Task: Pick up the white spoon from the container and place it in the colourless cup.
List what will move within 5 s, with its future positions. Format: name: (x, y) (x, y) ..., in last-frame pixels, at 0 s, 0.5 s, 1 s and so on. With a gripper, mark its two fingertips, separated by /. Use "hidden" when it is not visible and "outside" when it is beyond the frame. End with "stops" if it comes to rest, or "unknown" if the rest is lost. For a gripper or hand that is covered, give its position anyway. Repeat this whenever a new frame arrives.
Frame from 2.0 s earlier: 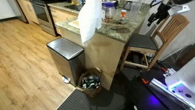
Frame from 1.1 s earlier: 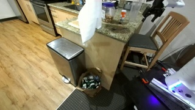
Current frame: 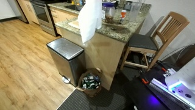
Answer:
gripper: outside outside outside outside outside outside (115, 1)/outside outside outside (115, 6)/(113, 2) (115, 5)/(114, 3)

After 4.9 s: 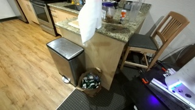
gripper: (115, 5)/(114, 3) (116, 4)/(116, 4) (119, 5)/(118, 3) outside outside (115, 0)/outside (114, 2)/outside (115, 2)/outside (114, 5)/(113, 2) (115, 3)/(115, 2) outside

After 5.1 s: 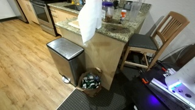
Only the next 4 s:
white spoon: hidden hidden hidden hidden hidden hidden (138, 1) (138, 2) (134, 8)

